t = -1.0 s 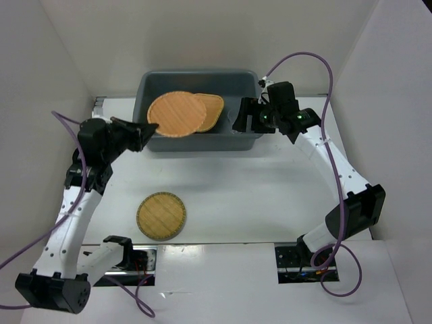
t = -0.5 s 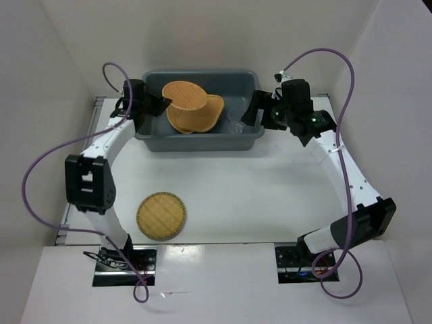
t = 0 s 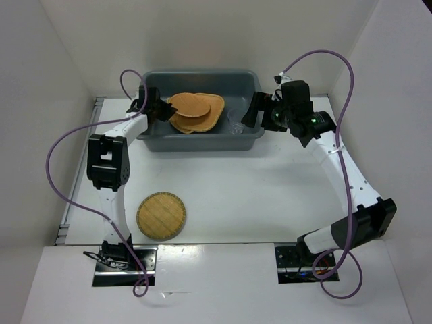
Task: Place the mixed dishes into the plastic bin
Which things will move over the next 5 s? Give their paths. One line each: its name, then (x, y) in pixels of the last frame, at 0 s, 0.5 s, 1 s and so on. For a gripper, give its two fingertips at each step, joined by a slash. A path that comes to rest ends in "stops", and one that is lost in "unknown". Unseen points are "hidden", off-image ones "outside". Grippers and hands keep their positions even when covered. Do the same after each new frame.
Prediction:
round yellow bamboo plate: (161, 216) (161, 216) (161, 216) (161, 216) (161, 216) (161, 216) (161, 216) (161, 216) (161, 216) (158, 218) (179, 199)
robot's left gripper: (176, 110)/(176, 110) (172, 121)/(176, 113) (162, 122)/(173, 109) (143, 117)/(158, 105) (153, 172)/(171, 168) (152, 181)/(170, 178) (151, 145)/(169, 137) (152, 145)/(169, 135) (152, 147)/(169, 138) (152, 149)/(169, 139) (142, 143)/(161, 133)
robot's right gripper: (243, 120)/(264, 123) (243, 121)/(264, 124) (243, 122)/(263, 125) (240, 124)/(260, 127) (241, 124)/(261, 127) (234, 141)/(253, 142) (207, 205)/(221, 199) (186, 216)/(197, 212) (177, 213)/(185, 213) (177, 212)/(177, 212) (196, 205)/(196, 205)

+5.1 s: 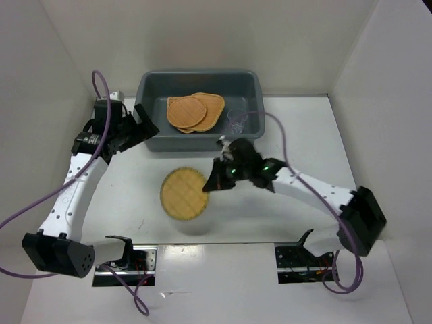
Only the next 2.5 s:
round yellow bamboo plate: (184, 194) (210, 107) (202, 110) (196, 104) (196, 110) (195, 111)
robot's left gripper: (137, 140)/(157, 129) (126, 138)/(148, 127) (127, 142)/(148, 131) (127, 146)/(148, 134) (127, 147)/(148, 135) (128, 149)/(149, 138)
robot's right gripper: (204, 189)/(204, 189) (228, 106)/(228, 106) (216, 109)/(216, 109) (210, 103)/(210, 103) (207, 106)/(214, 109) (220, 96)/(237, 99)

